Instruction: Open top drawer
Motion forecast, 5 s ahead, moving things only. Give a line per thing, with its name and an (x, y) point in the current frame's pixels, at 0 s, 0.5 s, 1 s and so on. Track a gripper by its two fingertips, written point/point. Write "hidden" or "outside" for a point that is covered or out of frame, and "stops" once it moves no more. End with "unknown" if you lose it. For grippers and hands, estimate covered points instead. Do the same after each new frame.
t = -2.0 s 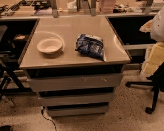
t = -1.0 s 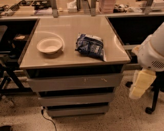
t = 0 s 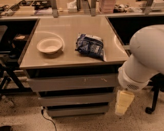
white gripper with yellow fingers: (119, 114)/(119, 69) (108, 114)/(110, 73) (101, 110)/(104, 73) (96, 107)/(98, 72) (93, 104)/(95, 72) (91, 102)/(93, 71) (89, 101)/(91, 71) (89, 103)/(91, 72) (90, 103)/(92, 74) (92, 106)/(94, 75) (99, 112)/(101, 77)

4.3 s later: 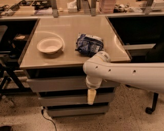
grey wooden drawer: (75, 66) (75, 68) (75, 70) (75, 72) (75, 72) (75, 72) (75, 72) (75, 74) (75, 76) (76, 84) (76, 85)
white gripper with yellow fingers: (90, 104)/(92, 74) (96, 110)/(98, 76) (103, 117)/(105, 78) (104, 119)/(107, 78) (97, 111)/(99, 74) (93, 109)/(96, 74) (93, 111)/(94, 77) (95, 113)/(96, 78) (102, 119)/(103, 80) (114, 127)/(113, 85) (112, 126)/(111, 84)

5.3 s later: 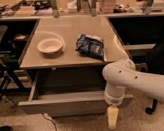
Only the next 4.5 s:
grey wooden drawer: (76, 85) (76, 87) (76, 90) (76, 93) stops
white gripper with yellow fingers: (112, 128)/(111, 87) (117, 130)/(114, 90) (125, 130)/(121, 95) (135, 130)/(129, 101) (146, 130)/(136, 109) (139, 130)/(127, 105) (129, 130)/(120, 99) (123, 130)/(117, 98) (123, 130)/(118, 100) (123, 130)/(118, 101)

